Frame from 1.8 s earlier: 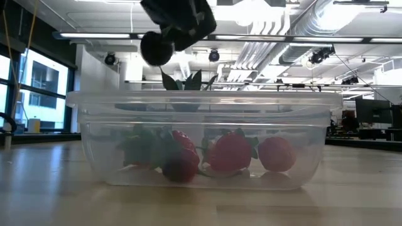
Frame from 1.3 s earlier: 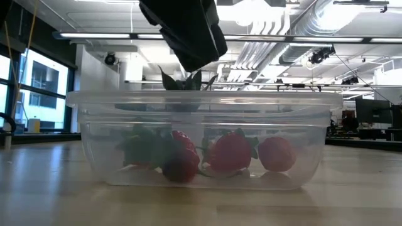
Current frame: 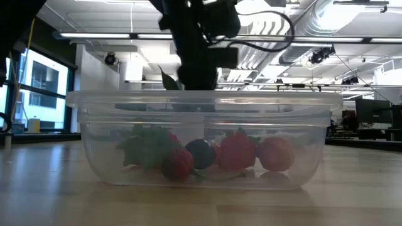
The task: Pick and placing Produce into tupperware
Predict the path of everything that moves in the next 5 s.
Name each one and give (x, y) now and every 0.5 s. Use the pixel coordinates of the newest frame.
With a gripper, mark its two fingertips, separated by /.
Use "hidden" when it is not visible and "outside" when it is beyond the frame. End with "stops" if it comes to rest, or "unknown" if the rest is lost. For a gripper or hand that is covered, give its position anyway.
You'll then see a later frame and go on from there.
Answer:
robot's left gripper: (212, 115)/(211, 116) (214, 132)/(211, 136) (209, 142)/(205, 147) (213, 115)/(210, 117) (211, 119)/(208, 121) (200, 136)/(197, 138) (204, 135)/(201, 137) (206, 137)/(204, 139) (203, 138)/(201, 139) (206, 136)/(206, 136) (204, 137)/(204, 137)

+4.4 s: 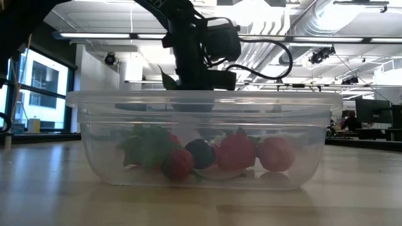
red raspberry: hidden hidden hidden hidden hidden hidden hidden hidden (190, 68) (195, 66) (192, 89)
robot's left gripper: (204, 136)/(204, 136) (205, 137)/(205, 137) (198, 139)/(196, 141) (202, 139)/(200, 142) (199, 145)/(197, 148) (199, 146)/(198, 148) (198, 147)/(198, 148) (200, 116)/(199, 116) (196, 82)/(192, 79) (196, 69)/(188, 62) (203, 82)/(192, 68)

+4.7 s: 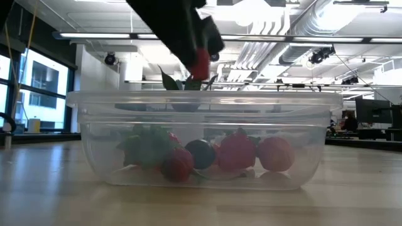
red raspberry: (199, 64) (187, 106) (175, 149) stops
red and black berry: (178, 165) (181, 165) (184, 165) stops
robot's left gripper: (201, 73)/(192, 62) (208, 85)/(195, 67) (212, 59)/(204, 48) (186, 55)/(185, 46) (149, 50)/(146, 38) (138, 58)/(133, 43) (128, 51)/(125, 35) (107, 72)/(104, 58) (103, 83)/(101, 69) (104, 80)/(102, 62) (103, 77)/(99, 62)
robot's right gripper: outside outside outside outside outside (311, 9)/(311, 9) (318, 22)/(318, 22) (318, 26)/(318, 26) (316, 45)/(316, 45) (318, 59)/(318, 59) (319, 60)/(319, 60)

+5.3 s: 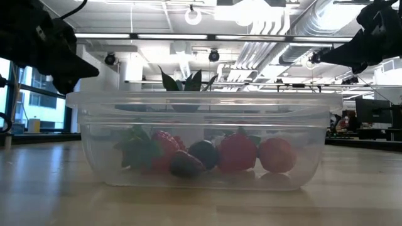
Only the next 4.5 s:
robot's right gripper: (319, 59)/(319, 59) (323, 49)/(323, 49) (326, 68)/(326, 68) stops

